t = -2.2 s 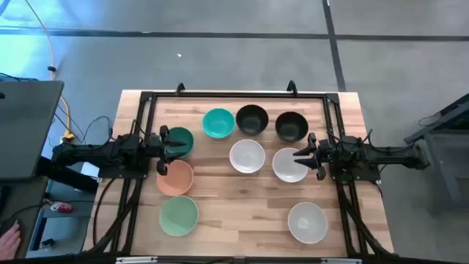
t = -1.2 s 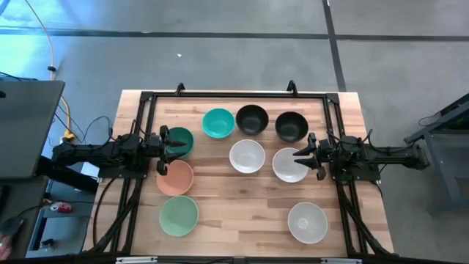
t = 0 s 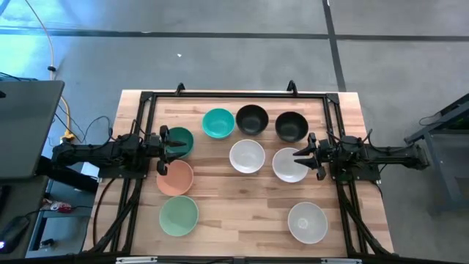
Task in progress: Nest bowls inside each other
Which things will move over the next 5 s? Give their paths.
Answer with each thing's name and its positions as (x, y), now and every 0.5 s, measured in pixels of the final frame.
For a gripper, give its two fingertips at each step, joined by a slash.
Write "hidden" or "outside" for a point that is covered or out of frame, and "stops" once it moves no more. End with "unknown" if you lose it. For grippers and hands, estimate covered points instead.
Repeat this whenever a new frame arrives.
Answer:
robot's left gripper: (187, 145)/(186, 153) (186, 145)/(186, 152) (185, 145)/(184, 154) (185, 145)/(185, 153) (185, 144)/(185, 153) (178, 138)/(176, 145) (179, 135)/(176, 142) (185, 136)/(182, 142) (189, 140)/(187, 147) (191, 144)/(189, 150) (191, 144)/(190, 150)
robot's right gripper: (294, 160)/(293, 155) (294, 160)/(293, 155) (294, 160)/(293, 155) (294, 160)/(293, 155) (294, 160)/(293, 155) (300, 150)/(299, 145) (317, 138)/(313, 134) (311, 136)/(308, 133) (304, 134)/(305, 129) (302, 123)/(305, 120) (315, 119)/(320, 118)

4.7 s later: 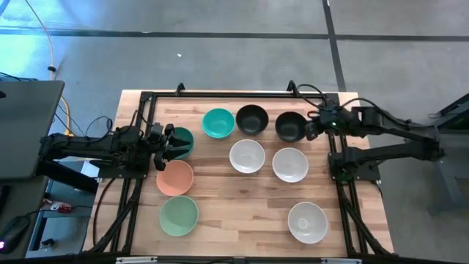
black bowl: (292, 127) (292, 127) (292, 127) (292, 127) (292, 127) (292, 126) (292, 126) (292, 125) (290, 127) (287, 122) (280, 115)
robot's right gripper: (308, 122)/(312, 120) (311, 120)/(316, 119) (307, 120)/(312, 120) (303, 118)/(307, 116) (301, 118)/(304, 116) (303, 117)/(307, 115) (302, 117)/(306, 116) (303, 122)/(307, 120) (302, 123)/(302, 123) (299, 120)/(299, 120) (292, 109)/(293, 109)

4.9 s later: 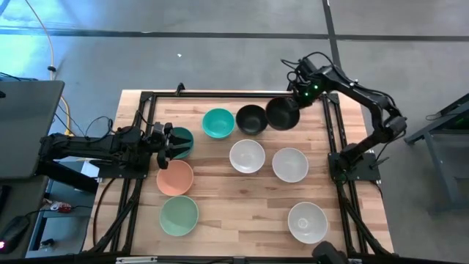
black bowl: (282, 113) (271, 121) (259, 131) (250, 146) (248, 153) (248, 153) (247, 155) stops
robot's right gripper: (294, 109)/(294, 109) (286, 117)/(286, 117) (274, 129)/(274, 129) (263, 145)/(263, 145) (262, 149)/(262, 149) (262, 148)/(262, 148) (261, 151)/(262, 151) (258, 153)/(262, 151) (260, 150)/(264, 148) stops

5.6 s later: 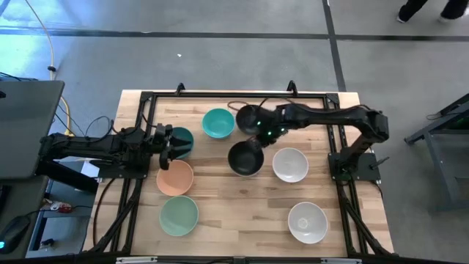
robot's left gripper: (191, 143)/(191, 149) (191, 137)/(191, 143) (192, 125)/(195, 129) (199, 112)/(202, 117) (200, 112)/(204, 115) (203, 109)/(207, 113) (206, 115)/(210, 119) (205, 114)/(210, 118) (206, 115)/(210, 118) (206, 119)/(209, 122) (208, 119)/(208, 119)
robot's right gripper: (258, 144)/(258, 144) (256, 123)/(256, 123) (255, 121)/(255, 121) (255, 115)/(255, 115) (265, 108)/(265, 108) (265, 110)/(265, 110) (266, 110)/(266, 108) (271, 108)/(271, 105) stops

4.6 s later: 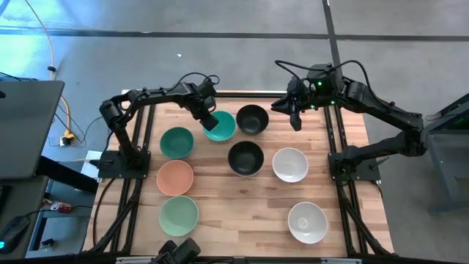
turquoise bowl: (219, 126) (223, 127) (228, 128) (234, 134) (242, 145) (248, 154) (247, 157) stops
robot's left gripper: (206, 120)/(209, 122) (209, 117)/(209, 117) (216, 111)/(217, 112) (226, 124)/(227, 124) (237, 133)/(237, 133) (244, 144)/(244, 144) (240, 141)/(240, 141) (241, 144)/(241, 145) (245, 135)/(248, 142) (239, 120)/(240, 129) (218, 113)/(218, 125)
robot's right gripper: (271, 109)/(271, 106) (271, 109)/(272, 106) (272, 109)/(272, 106) (282, 97)/(282, 94) (286, 96)/(287, 94) (287, 101)/(288, 98) (289, 105)/(289, 103) (289, 106)/(289, 103) (292, 102)/(293, 100) (281, 105)/(283, 104) (270, 115)/(273, 113)

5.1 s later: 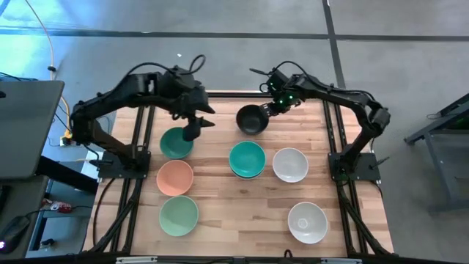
black bowl: (252, 120) (252, 120) (252, 120) (252, 120) (252, 119) (252, 119) (252, 122) (251, 128) (250, 135) (249, 145) (248, 154)
robot's left gripper: (214, 113)/(214, 124) (200, 110)/(200, 122) (189, 106)/(188, 118) (185, 104)/(184, 117) stops
robot's right gripper: (270, 114)/(273, 113) (267, 113)/(271, 112) (267, 116)/(270, 115) (265, 117)/(268, 116) (267, 118)/(267, 118) (265, 109)/(265, 109) (266, 116)/(266, 116) (264, 120)/(264, 120) (265, 121)/(265, 121) (262, 136)/(262, 136) (261, 142)/(261, 142)

